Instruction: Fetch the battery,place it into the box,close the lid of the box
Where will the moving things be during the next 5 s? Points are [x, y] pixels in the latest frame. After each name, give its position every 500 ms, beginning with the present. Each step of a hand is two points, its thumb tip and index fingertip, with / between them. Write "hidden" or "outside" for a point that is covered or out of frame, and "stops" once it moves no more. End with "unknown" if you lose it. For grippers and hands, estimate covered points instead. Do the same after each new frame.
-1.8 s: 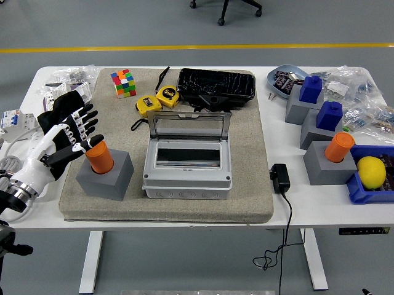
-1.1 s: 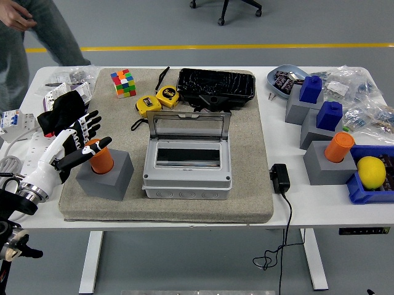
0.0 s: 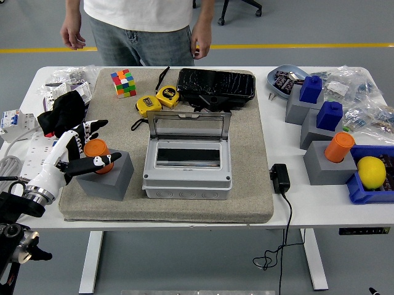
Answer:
orange cylindrical battery: [99, 157] [99, 157] [99, 157] [99, 157] [97, 158] [92, 158] [83, 156] [81, 154] [84, 141] [123, 136] [173, 155]
left robot hand: [120, 155]/[107, 122] [122, 155]/[109, 126] [125, 155]/[112, 128] [127, 155]/[114, 131] [126, 154]/[112, 141] [122, 150]/[105, 151] [114, 143]/[95, 146] [111, 135]/[92, 138] [119, 125]/[98, 127] [169, 136]/[142, 131] [219, 168]/[192, 156]
right robot hand: [370, 288]/[393, 294] [371, 288]/[393, 294] [371, 287]/[393, 294] [371, 287]/[393, 294] [372, 287]/[393, 294] [372, 286]/[393, 294] [372, 285]/[393, 294] [373, 285]/[393, 294] [373, 284]/[393, 294] [375, 283]/[393, 294] [376, 281]/[393, 294]
human hand on the left: [84, 41]/[83, 47] [131, 25]/[129, 31] [136, 26]/[133, 32] [139, 27]/[137, 34] [139, 26]/[136, 33] [139, 26]/[137, 33] [139, 26]/[137, 33] [138, 26]/[136, 33] [135, 26]/[133, 33] [123, 28]/[123, 34] [124, 27]/[124, 33]
human hand on the right: [193, 53]/[196, 58] [228, 54]/[229, 60] [232, 55]/[232, 61] [235, 55]/[235, 62] [234, 55]/[233, 62] [235, 56]/[234, 62] [235, 56]/[234, 62] [234, 56]/[232, 63] [231, 56]/[231, 63] [215, 53]/[215, 59] [188, 63]/[188, 73]

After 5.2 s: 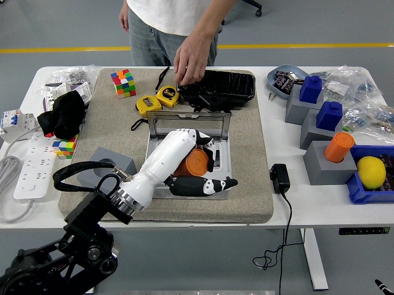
orange cylindrical battery: [191, 165] [195, 157] [196, 144] [195, 145] [194, 146] [190, 148] [190, 152] [185, 157] [177, 161] stops
left robot hand: [236, 182]/[211, 168] [237, 172]/[215, 158] [237, 155]/[215, 142] [234, 156]/[213, 145] [232, 155]/[210, 145] [228, 157]/[207, 148] [229, 164]/[209, 149] [233, 173]/[226, 149] [254, 168]/[255, 129] [191, 53]/[209, 45] [181, 64]/[176, 45]
human hand on the left: [128, 26]/[127, 32] [140, 15]/[138, 22] [137, 21]/[135, 27] outside outside outside outside outside outside outside outside
human hand on the right: [175, 71]/[177, 83] [184, 111]/[184, 128] stops

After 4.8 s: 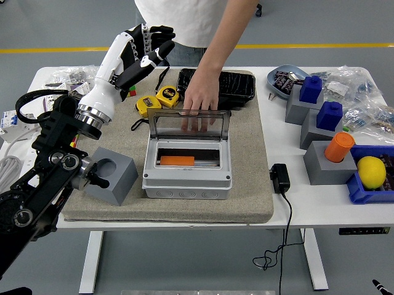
transparent hinged box lid: [189, 124] [189, 124] [189, 124] [189, 126] [189, 130] [189, 136] [189, 139] [189, 137] [189, 136] [190, 138] [190, 148]
left robot hand: [172, 44]/[172, 29] [194, 95]/[183, 69] [198, 121]/[185, 93] [203, 139]/[190, 110] [214, 159]/[203, 128] [223, 181]/[214, 148] [229, 201]/[223, 166] [237, 201]/[233, 163] [221, 167]/[215, 130] [206, 162]/[198, 126] [208, 184]/[200, 146]

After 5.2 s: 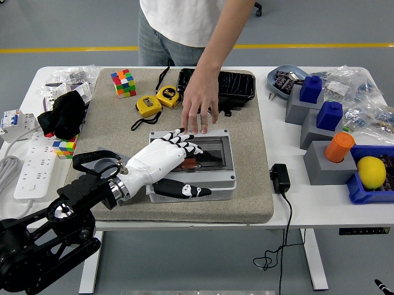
left robot hand: [211, 192]/[203, 152] [192, 145]/[189, 114] [98, 73]/[113, 61] [8, 57]/[40, 57] [14, 66]/[34, 66] [22, 67]/[35, 67] [21, 66]/[35, 68] [26, 67]/[39, 69] stops
human hand on the right: [183, 117]/[185, 132] [144, 87]/[149, 99] [86, 44]/[95, 50] outside outside outside outside outside outside outside outside

